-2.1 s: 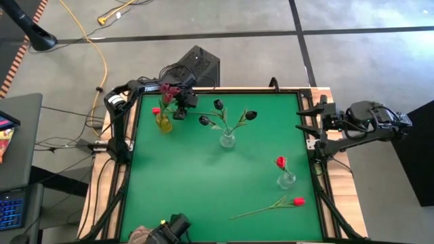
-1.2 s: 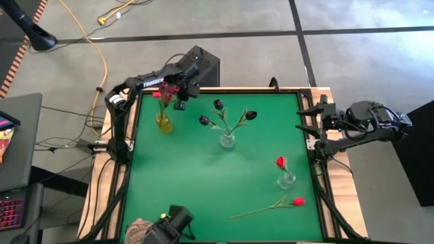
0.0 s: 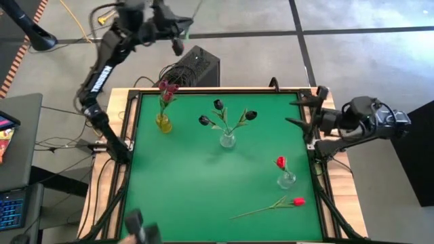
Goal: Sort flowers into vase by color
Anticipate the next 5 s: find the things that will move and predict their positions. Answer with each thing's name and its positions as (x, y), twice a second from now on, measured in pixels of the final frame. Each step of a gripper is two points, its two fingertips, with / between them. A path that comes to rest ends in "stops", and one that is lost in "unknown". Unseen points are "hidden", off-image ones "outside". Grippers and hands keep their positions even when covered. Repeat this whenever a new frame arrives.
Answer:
red tulip: (178, 28) (192, 64) (206, 99) (218, 127) (220, 127) (219, 127) (235, 122) (275, 106) (301, 95) (303, 109) (304, 144)
robot's left gripper: (193, 22)/(193, 22) (205, 54)/(205, 54) (220, 94)/(220, 94) (226, 119)/(226, 119) (228, 116)/(228, 116) (227, 116)/(227, 116) (229, 102)/(232, 109) (205, 65)/(211, 79) (209, 73)/(213, 88) stops
robot's right gripper: (285, 119)/(289, 104) (260, 107)/(262, 105) (242, 110)/(246, 116) (234, 104)/(237, 110) (232, 102)/(233, 107) (231, 105)/(231, 106) (235, 104)/(235, 104) (266, 93)/(266, 93) (300, 105)/(300, 105) (295, 135)/(295, 135) (302, 166)/(302, 166)

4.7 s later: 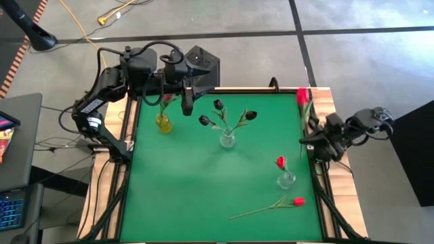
red tulip: (303, 115) (304, 164) (298, 173) (291, 176) (284, 177) stops
robot's left gripper: (209, 72)/(213, 87) (209, 71)/(213, 86) (209, 71)/(214, 85) (209, 71)/(214, 85) (208, 71)/(214, 84) (208, 71)/(214, 84) (221, 102)/(220, 118) (246, 145)/(244, 161) (257, 167)/(256, 175) (264, 182)/(264, 182) (281, 180)/(281, 180)
robot's right gripper: (300, 142)/(300, 142) (302, 174)/(302, 173) (295, 177)/(295, 177) (292, 179)/(292, 179) (293, 181)/(290, 177) (296, 181)/(291, 174) (305, 174)/(299, 168) (307, 158)/(303, 151) (305, 151)/(302, 145) stops

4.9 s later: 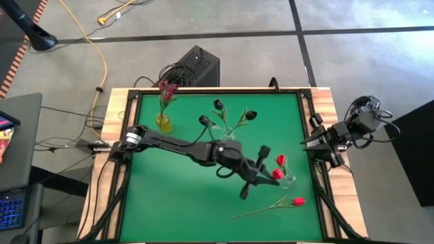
robot's left gripper: (279, 184)/(279, 184) (274, 181)/(274, 181) (270, 177)/(270, 177) (278, 172)/(278, 172) (277, 172)/(277, 172) (250, 180)/(250, 180) (251, 197)/(251, 197) (236, 213)/(236, 213) (241, 217)/(240, 222) (238, 213)/(238, 223) (234, 213)/(234, 215)
robot's right gripper: (304, 150)/(301, 144) (303, 149)/(300, 143) (302, 147)/(299, 140) (292, 157)/(290, 150) (284, 156)/(282, 149) (284, 153)/(283, 146) (284, 154)/(283, 147) stops

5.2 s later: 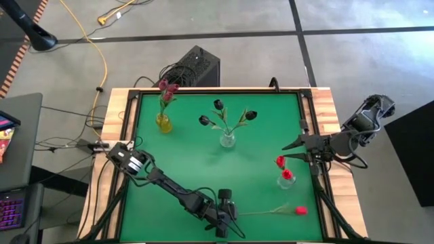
red tulip: (277, 211) (279, 209) (287, 210) (295, 205) (305, 193) (315, 180) (323, 149) (320, 152) (259, 211) (240, 228) (235, 232)
robot's left gripper: (234, 214)/(234, 214) (237, 202)/(237, 202) (237, 202)/(237, 202) (237, 194)/(237, 194) (240, 183)/(240, 183) (245, 156)/(245, 156) (248, 136)/(248, 136) (248, 131)/(248, 131) (247, 128)/(247, 128) (226, 173)/(225, 175) (226, 204)/(221, 207)
robot's right gripper: (284, 156)/(283, 150) (289, 151)/(287, 145) (292, 150)/(291, 144) (293, 151)/(291, 145) (293, 151)/(291, 144) (305, 133)/(304, 126) (300, 138)/(299, 129) (286, 135)/(286, 119) (275, 125)/(276, 112) (291, 117)/(292, 104) (284, 131)/(282, 119)

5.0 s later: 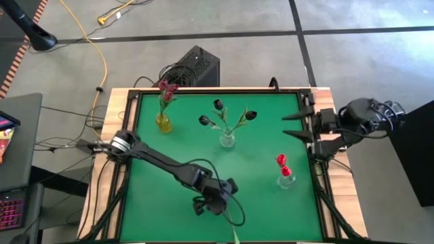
red tulip: (235, 232) (235, 232) (235, 232) (236, 231) (245, 226) (252, 222) (292, 178) (299, 158) (302, 142) (306, 125) (310, 108)
robot's left gripper: (226, 204)/(221, 207) (231, 210)/(227, 212) (227, 205)/(222, 207) (224, 204)/(224, 204) (225, 196)/(225, 196) (224, 181)/(224, 181) (242, 157)/(242, 157) (246, 147)/(246, 147) (247, 140)/(247, 140) (247, 141)/(247, 141) (232, 129)/(231, 141)
robot's right gripper: (284, 131)/(282, 119) (283, 147)/(280, 136) (277, 152)/(275, 141) (277, 151)/(275, 140) (278, 151)/(276, 140) (279, 151)/(276, 139) (272, 152)/(270, 140) (260, 149)/(259, 136) (260, 148)/(260, 140) (260, 143)/(260, 143) (274, 119)/(274, 118)

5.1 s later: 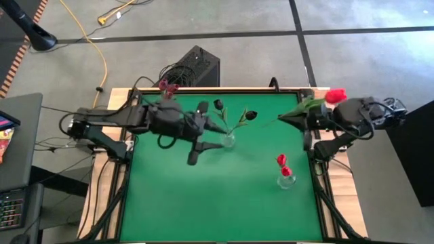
red tulip: (311, 105) (310, 120) (309, 134) (309, 146) (308, 154) (307, 157) (305, 161) (303, 164) (302, 163) (302, 162) (298, 164)
robot's left gripper: (227, 134)/(225, 145) (211, 165)/(209, 173) (201, 168)/(199, 175) stops
robot's right gripper: (278, 119)/(278, 119) (295, 131)/(295, 130) (298, 151)/(298, 150) (299, 160)/(299, 160) (298, 165)/(298, 165) (298, 166)/(298, 165) (297, 168)/(297, 168) stops

